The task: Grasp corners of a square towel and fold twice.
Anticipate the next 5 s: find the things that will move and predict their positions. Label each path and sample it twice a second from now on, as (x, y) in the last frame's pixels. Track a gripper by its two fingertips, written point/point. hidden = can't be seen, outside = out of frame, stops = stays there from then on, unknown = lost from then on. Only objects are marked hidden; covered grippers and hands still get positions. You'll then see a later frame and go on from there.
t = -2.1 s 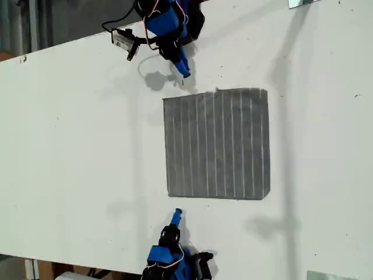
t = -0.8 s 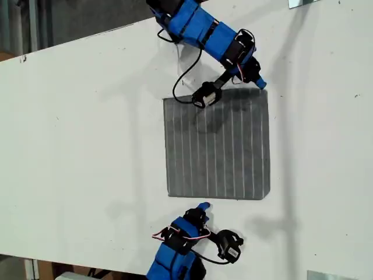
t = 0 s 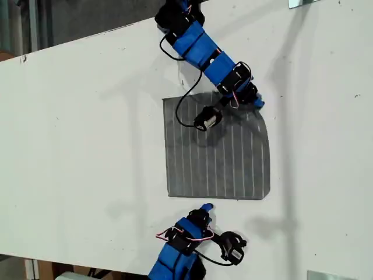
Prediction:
gray striped towel: (217, 146) (215, 145) (214, 145) (215, 145) (216, 145) (217, 145) (213, 146) (196, 147) (187, 148) (182, 148) (182, 148)
robot's left gripper: (212, 207)/(211, 215) (221, 209)/(217, 219) (241, 191)/(237, 200) (259, 195)/(255, 204) (270, 185)/(265, 193) (271, 181)/(271, 181) (252, 183)/(252, 183) (206, 181)/(206, 181) (183, 188)/(183, 188) (168, 185)/(168, 185) (183, 186)/(183, 186)
robot's right gripper: (240, 88)/(251, 99) (242, 91)/(242, 91) (245, 96)/(245, 97) (245, 96)/(245, 97) (245, 97)/(246, 97) (248, 99)/(249, 99) (240, 91)/(240, 91) (206, 103)/(206, 103) (180, 107)/(180, 107) (160, 110)/(160, 110) (176, 97)/(176, 98)

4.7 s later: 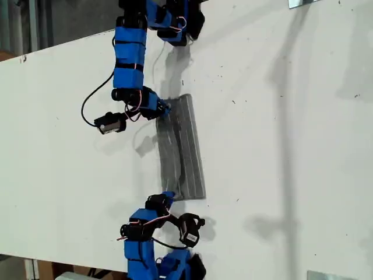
gray striped towel: (180, 148) (183, 147) (185, 147) (185, 147) (186, 147) (186, 148) (186, 148) (180, 119) (178, 121) (179, 136) (179, 139)
robot's left gripper: (172, 185)/(172, 185) (188, 184)/(188, 184) (195, 182)/(195, 182) (197, 186)/(195, 193) (189, 195)/(187, 206) (192, 209)/(192, 219) (199, 218)/(201, 225) (199, 216)/(201, 223) (198, 215)/(200, 222) (197, 214)/(199, 221) (196, 213)/(198, 220)
robot's right gripper: (164, 107)/(164, 108) (181, 96)/(181, 96) (186, 98)/(187, 98) (186, 92)/(194, 104) (173, 86)/(182, 104) (178, 93)/(185, 106) (180, 95)/(186, 106) (176, 69)/(176, 70) (165, 83)/(165, 83) (166, 130)/(166, 131) (173, 138)/(177, 143)

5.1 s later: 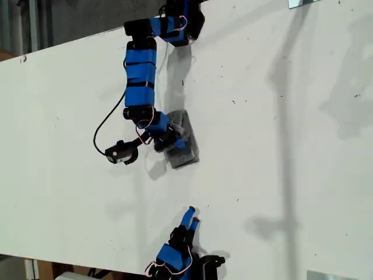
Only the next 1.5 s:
robot's left gripper: (196, 213)/(198, 220) (196, 213)/(197, 219) (196, 214)/(197, 221) (203, 217)/(198, 219)
robot's right gripper: (171, 139)/(179, 147) (166, 109)/(175, 125) (207, 80)/(208, 99) (216, 92)/(217, 109)

